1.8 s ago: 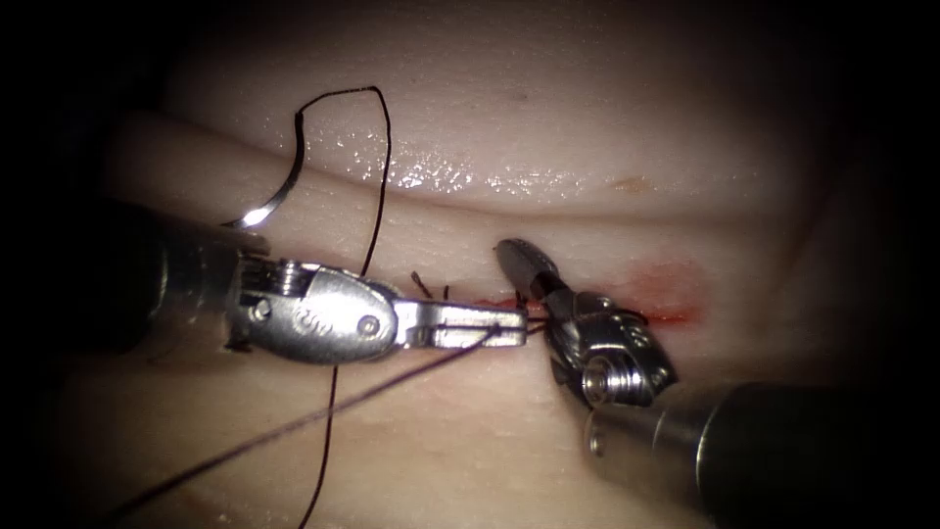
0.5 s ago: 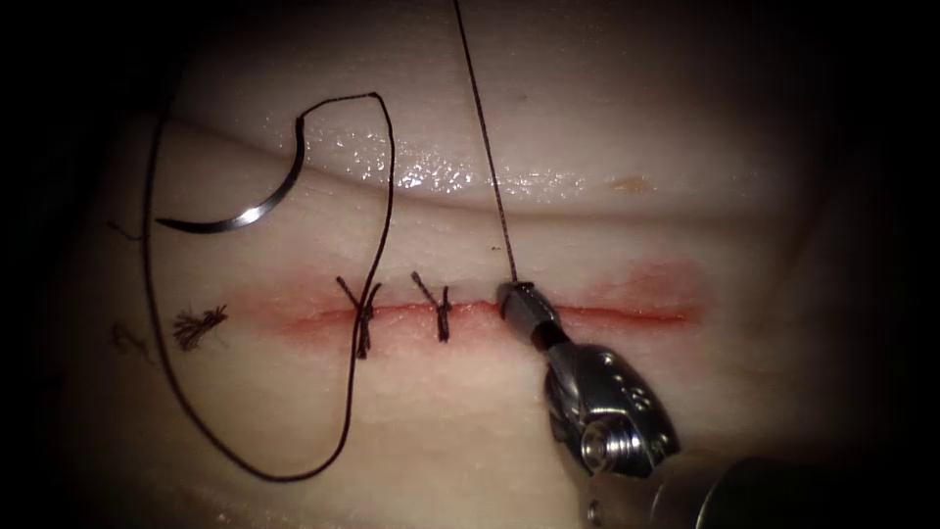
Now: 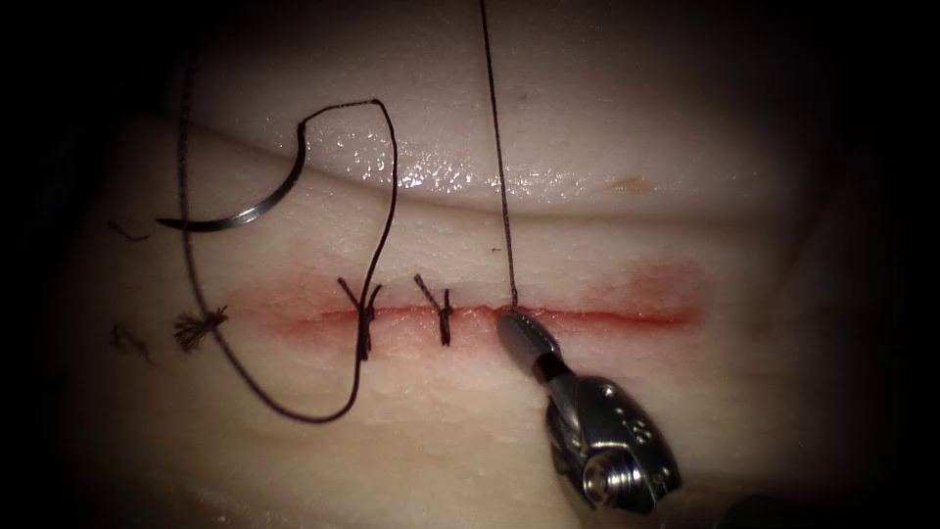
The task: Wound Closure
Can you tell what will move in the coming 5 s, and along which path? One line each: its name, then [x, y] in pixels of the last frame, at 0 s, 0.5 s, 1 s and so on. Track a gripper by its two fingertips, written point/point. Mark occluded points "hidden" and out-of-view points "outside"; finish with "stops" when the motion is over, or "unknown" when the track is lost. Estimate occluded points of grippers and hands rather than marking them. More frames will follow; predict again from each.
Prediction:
long black suture thread: [286, 353] [286, 356] [292, 353] [272, 384] [314, 393] [363, 375] [363, 353] [363, 353] [362, 329] [352, 306] [345, 294]
right gripper: [499, 316]/[508, 312] [499, 331]/[508, 326] [501, 331]/[510, 326] [498, 347]/[547, 306] [494, 319]/[556, 265] [478, 281]/[536, 229] [441, 275]/[497, 218] [412, 256]/[466, 197] [464, 251]/[518, 188] [558, 286]/[611, 219] [617, 314]/[669, 248]

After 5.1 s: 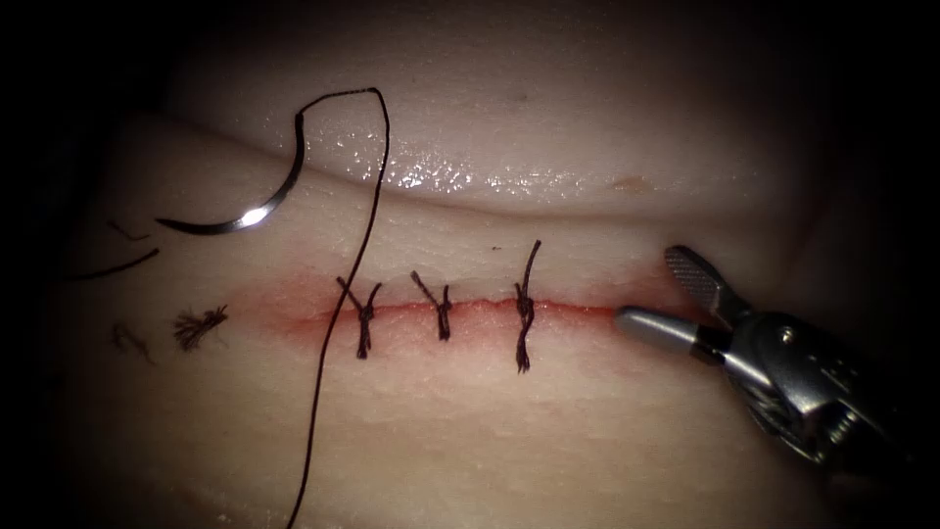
long black suture thread: [345, 294] [341, 294] [335, 316] [352, 300] [354, 285] stops
left gripper: outside [119, 312]/[125, 320] [295, 207]/[308, 436] outside [273, 75]/[269, 87] [403, 132]/[419, 220] [517, 240]/[523, 353] [546, 316]/[528, 391] [545, 332]/[533, 372] [532, 342]/[528, 356] [530, 339]/[526, 352]
right gripper: [617, 316]/[668, 250] [596, 342]/[648, 275] [592, 356]/[645, 285] [587, 360]/[641, 288] [585, 360]/[640, 288] [597, 366]/[650, 289] [616, 361]/[669, 276] [622, 355]/[674, 264] [609, 349]/[650, 270] [570, 340]/[591, 261] [498, 359]/[510, 265]

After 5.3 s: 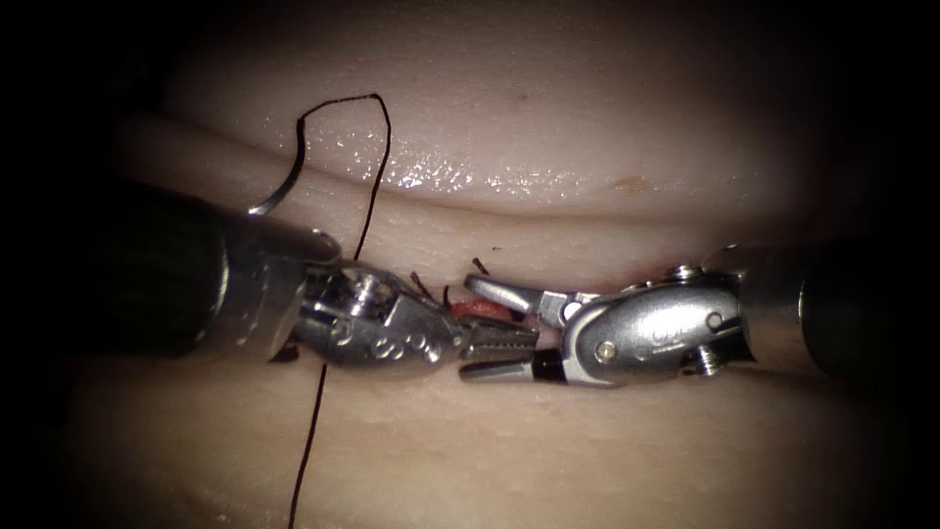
short frayed suture end: hidden hidden hidden [496, 349] [414, 364] [247, 403] [175, 438] [177, 458] stops
left gripper: [538, 336]/[535, 348] [532, 346]/[530, 358] [527, 355]/[524, 369] [523, 359]/[520, 374] [440, 371]/[437, 390] [269, 407]/[267, 428] [199, 418]/[199, 452] [209, 356]/[214, 425] [211, 245]/[224, 342] [214, 133]/[234, 259] [233, 105]/[253, 231]
right gripper: [460, 373]/[467, 281] [447, 362]/[446, 290] [435, 351]/[425, 300] [434, 350]/[424, 287] [473, 366]/[481, 267] [532, 382]/[558, 282] [546, 399]/[576, 298] [541, 402]/[569, 314] [566, 386]/[584, 326] [592, 371]/[599, 339] [621, 395]/[642, 330]

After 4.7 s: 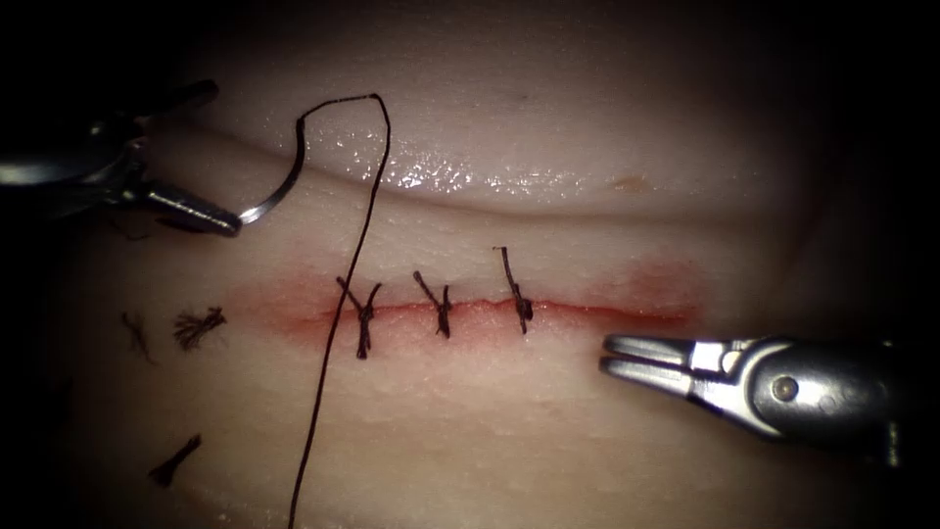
curved suture needle: [261, 206] [261, 206] [261, 206] [289, 173] [397, 209] [504, 244] [611, 279] [627, 275] [642, 271] [658, 267] [679, 298]
long black suture thread: [351, 279] [351, 279] [351, 279] [408, 273] [507, 282] [606, 291] [705, 300] [714, 303] [724, 307] [733, 310] [698, 334]
left gripper: [214, 88]/[238, 226] [245, 116]/[262, 234] [260, 172]/[263, 266] [275, 190]/[273, 206] [382, 218]/[385, 239] [490, 246]/[496, 272] [598, 275]/[608, 306] [594, 271]/[617, 359] [591, 267]/[627, 411] [587, 263]/[636, 464] [601, 175]/[642, 406]
right gripper: [602, 364]/[605, 344] [633, 415]/[666, 321] [645, 423]/[683, 314] [662, 435]/[692, 326] [668, 368]/[710, 283] [674, 302]/[729, 240] [680, 235]/[748, 197] [681, 222]/[733, 195] [682, 209]/[719, 193] [683, 195]/[705, 191] [696, 210]/[714, 191]

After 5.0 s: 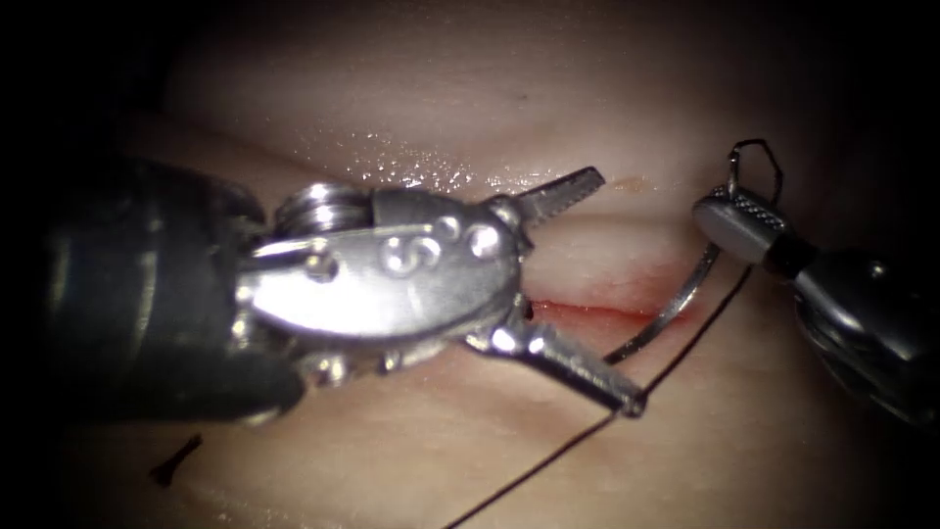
curved suture needle: [679, 298] [727, 294] hidden hidden [781, 251] [720, 264] [687, 246] [676, 232] [654, 223] [625, 213] [626, 246]
long black suture thread: [698, 334] [724, 320] [722, 397] [742, 431] [708, 369] [682, 315] [658, 282] [654, 260] [661, 251] [660, 243] [657, 252]
left gripper: [601, 175]/[642, 406] [540, 141]/[568, 341] [558, 167]/[584, 356] [601, 194]/[622, 360] [590, 235]/[595, 355] [589, 251]/[586, 367] [578, 252]/[573, 368] [564, 244]/[558, 356] [553, 237]/[548, 346] [531, 230]/[526, 339] [546, 194]/[560, 300]
right gripper: [696, 210]/[714, 191] [739, 207]/[754, 184] outside outside [796, 172]/[808, 148] [731, 179]/[743, 154] [703, 159]/[719, 136] [682, 150]/[698, 124] [636, 157]/[649, 127] [629, 149]/[645, 119] [643, 176]/[658, 146]

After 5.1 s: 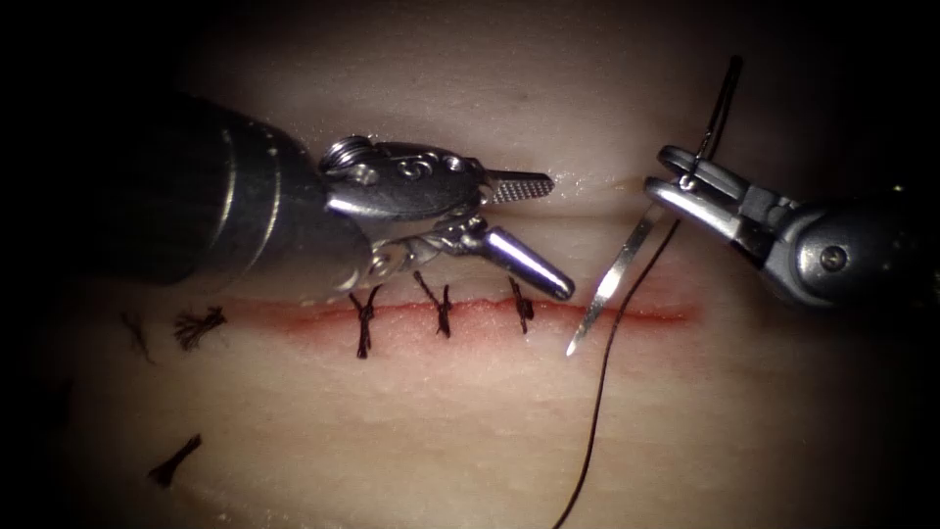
curved suture needle: [627, 254] [582, 253] [567, 253] [560, 270] [567, 273] [560, 284] [561, 287] [609, 282] [634, 265] [659, 249] [698, 260]
long black suture thread: [656, 254] [633, 250] [630, 250] [624, 257] [620, 260] [613, 266] [611, 267] [633, 260] [638, 261] [642, 263] [680, 263]
left gripper: [551, 185]/[570, 291] [571, 210]/[586, 310] [590, 260]/[593, 285] [582, 279]/[583, 295] [590, 291]/[590, 304] [585, 298]/[585, 313] [587, 300]/[589, 314] [564, 234]/[589, 312] [569, 306]/[586, 364] [573, 378]/[584, 416] [613, 408]/[618, 442]
right gripper: [646, 184]/[661, 153] [599, 182]/[614, 148] [590, 178]/[607, 144] [583, 226]/[601, 170] [548, 269]/[590, 150] [538, 213]/[554, 173] [529, 228]/[549, 172] [579, 201]/[595, 168] [605, 193]/[618, 162] [631, 185]/[642, 157] [661, 200]/[667, 173]

